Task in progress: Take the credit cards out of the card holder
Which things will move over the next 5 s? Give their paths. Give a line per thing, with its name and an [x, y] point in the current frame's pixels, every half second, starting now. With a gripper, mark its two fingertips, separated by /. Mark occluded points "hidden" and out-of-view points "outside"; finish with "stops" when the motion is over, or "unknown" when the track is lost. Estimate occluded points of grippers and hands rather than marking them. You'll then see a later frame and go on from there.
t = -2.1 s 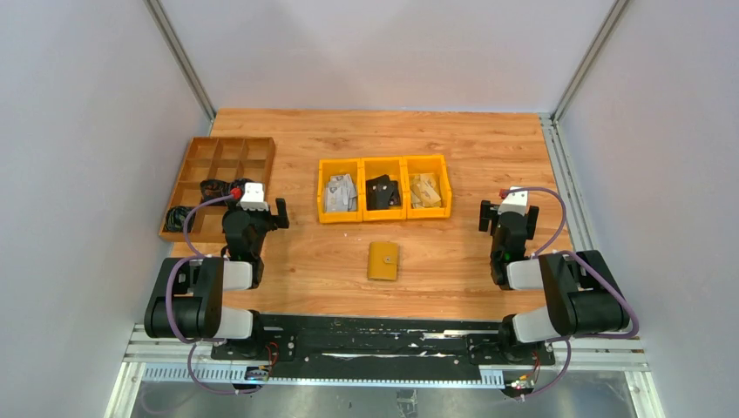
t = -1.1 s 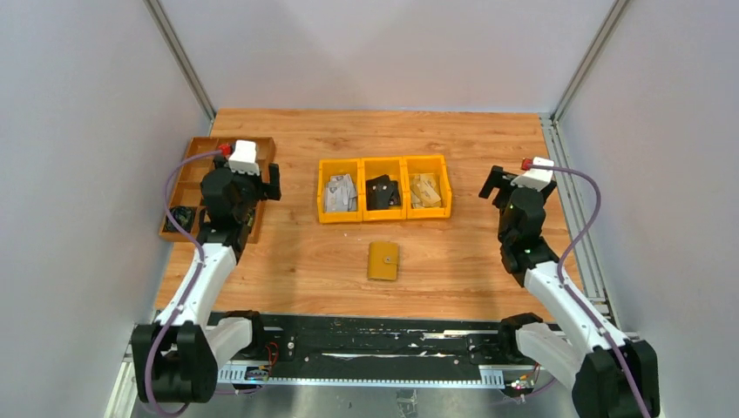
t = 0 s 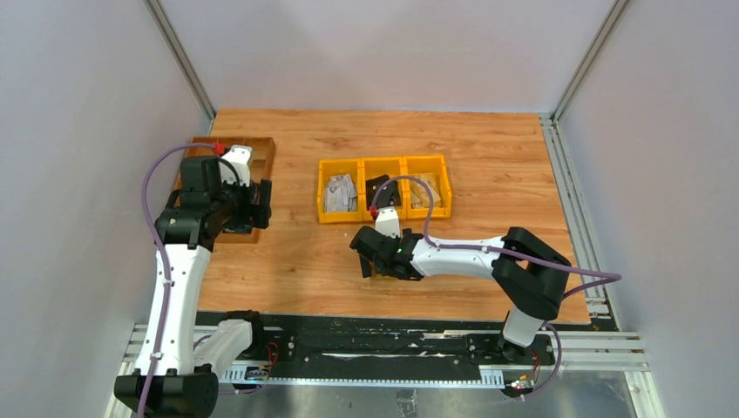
yellow card holder: [383, 261] [383, 261] hidden [334, 236] [310, 212] [303, 211] [301, 212] [298, 215] [296, 217] [295, 219] [291, 222]
robot's left gripper: [235, 205]/[271, 211] [237, 203]/[273, 210] [250, 207]/[284, 212] [271, 212]/[299, 216] [285, 218]/[306, 220] [289, 216]/[301, 217] [290, 214]/[294, 214] [287, 211]/[291, 211] [284, 211]/[288, 211] stops
robot's right gripper: [371, 266]/[401, 260] [368, 265]/[394, 261] [354, 269]/[376, 262] [328, 248]/[348, 238] [304, 228]/[324, 215] [295, 230]/[314, 216] [289, 232]/[310, 216] [298, 228]/[325, 209] [306, 219]/[333, 205] [310, 215]/[335, 207] [295, 217]/[317, 210]

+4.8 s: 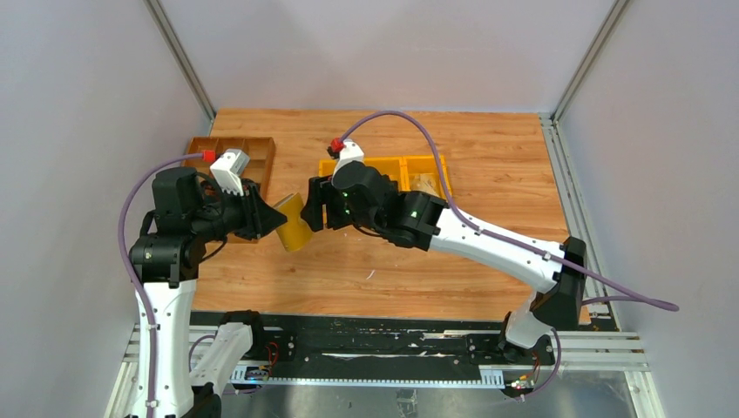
yellow card holder: [293, 222] [288, 222] [285, 222] [285, 220] [285, 218] [285, 215] [288, 212] [296, 218] [302, 221] [307, 223] [311, 225]
robot's left gripper: [281, 216]/[286, 217] [279, 214]/[284, 215] [279, 215]/[283, 215] [278, 214]/[283, 215] [278, 211]/[282, 212] [277, 208]/[281, 208] [278, 210]/[283, 211] [285, 220]/[289, 221] [287, 220]/[291, 222] [292, 222]/[296, 225] [295, 224]/[297, 227]
robot's right gripper: [302, 214]/[325, 207] [291, 215]/[308, 208] [289, 221]/[310, 210] [289, 219]/[307, 210] [295, 213]/[308, 207] [293, 208]/[295, 207] [297, 206]/[297, 206] [329, 192]/[329, 192] [328, 232]/[343, 215] [318, 241]/[327, 223] [321, 219]/[324, 212]

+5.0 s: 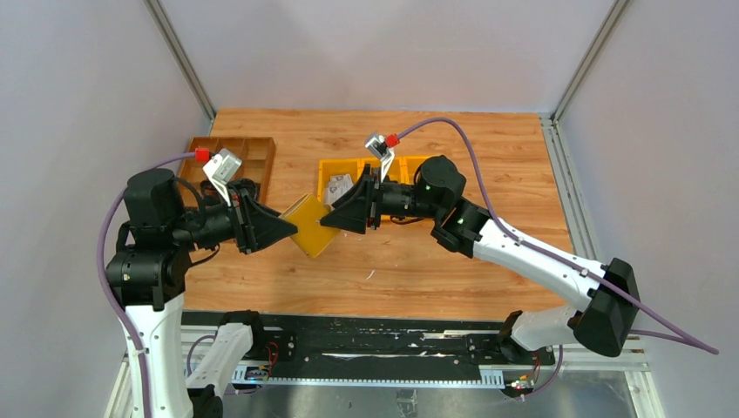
yellow card holder: [311, 225] [313, 228] [314, 228] [315, 229] [315, 235] [316, 245] [317, 256] [317, 267] [316, 278] [309, 283] [309, 280]
robot's left gripper: [295, 224]/[297, 227] [296, 228]/[298, 231] [297, 228]/[299, 232] [296, 228]/[299, 232] [297, 231]/[299, 236] [292, 227]/[307, 250] [290, 233]/[307, 263] [292, 236]/[307, 271] [298, 243]/[308, 280] [304, 266]/[304, 266] [301, 251]/[301, 251]
robot's right gripper: [321, 219]/[324, 211] [331, 219]/[331, 218] [333, 219]/[333, 217] [332, 215]/[332, 213] [334, 208]/[334, 208] [332, 213]/[332, 213] [323, 237]/[323, 236] [311, 256]/[311, 256] [306, 263]/[306, 263] [302, 253]/[301, 241] [326, 259]/[325, 239]

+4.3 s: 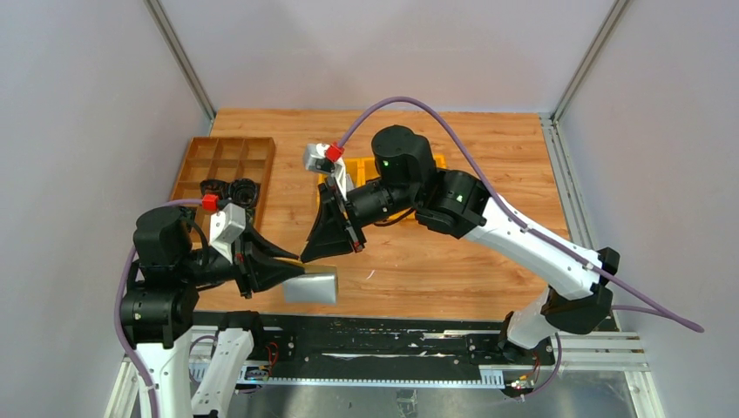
yellow card holder: [309, 284] [309, 281] [309, 278] [308, 275] [308, 272] [308, 269] [307, 266] [307, 263] [307, 260] [306, 257] [306, 254]
robot's left gripper: [304, 265]/[305, 269] [302, 253]/[302, 253] [302, 248]/[302, 248] [300, 232]/[305, 250] [305, 250]/[305, 250] [303, 234]/[303, 234] [303, 231]/[303, 231] [302, 231]/[302, 231] [302, 231]/[302, 231] [300, 229]/[303, 238] [292, 234]/[302, 270]
robot's right gripper: [301, 259]/[301, 259] [327, 256]/[327, 234] [314, 259]/[312, 245] [306, 250]/[306, 250] [308, 253]/[309, 252] [329, 275]/[327, 262] [331, 277]/[328, 262] [333, 276]/[330, 261] [326, 260]/[326, 250] [313, 252]/[313, 246] [320, 234]/[321, 230]

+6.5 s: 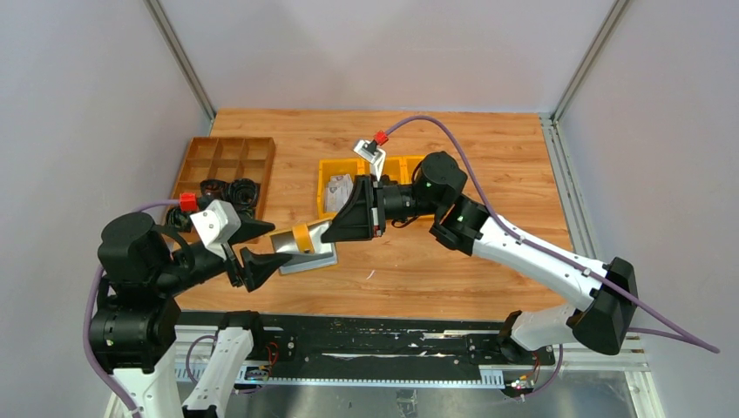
yellow card holder: [305, 245] [304, 243] [303, 241] [302, 239] [301, 237] [300, 235] [299, 233] [298, 232] [297, 230] stops
robot's left gripper: [276, 225]/[292, 253] [291, 246]/[292, 248] [303, 242]/[303, 242] [302, 241]/[302, 241] [302, 240]/[302, 240] [301, 242]/[302, 244] [299, 246]/[308, 272] [302, 237]/[308, 262] [290, 218]/[302, 238] [274, 210]/[290, 236] [280, 215]/[290, 240]
robot's right gripper: [321, 240]/[321, 238] [319, 254]/[318, 249] [329, 263]/[322, 248] [343, 286]/[332, 252] [318, 287]/[319, 244] [323, 238]/[323, 238] [326, 228]/[326, 228] [321, 208]/[321, 208] [312, 201]/[312, 201] [314, 198]/[314, 198] [321, 185]/[321, 185]

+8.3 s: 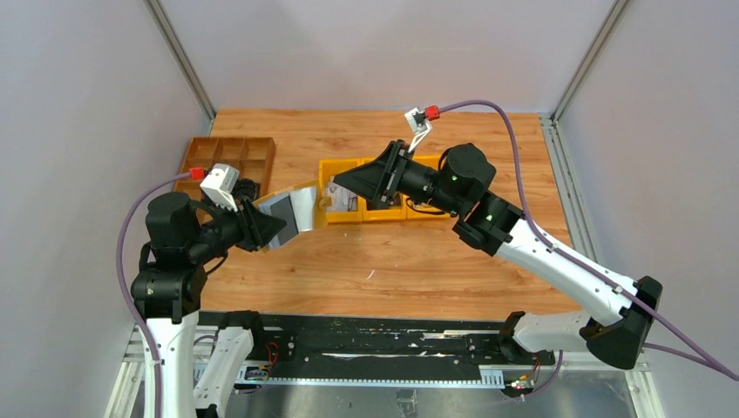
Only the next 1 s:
yellow card holder: [289, 214] [295, 221] [301, 228]
robot's left gripper: [281, 219]/[286, 220] [285, 228]/[289, 230] [295, 236]/[299, 239]
robot's right gripper: [334, 179]/[341, 176] [306, 228]/[313, 224] [313, 237]/[319, 232]

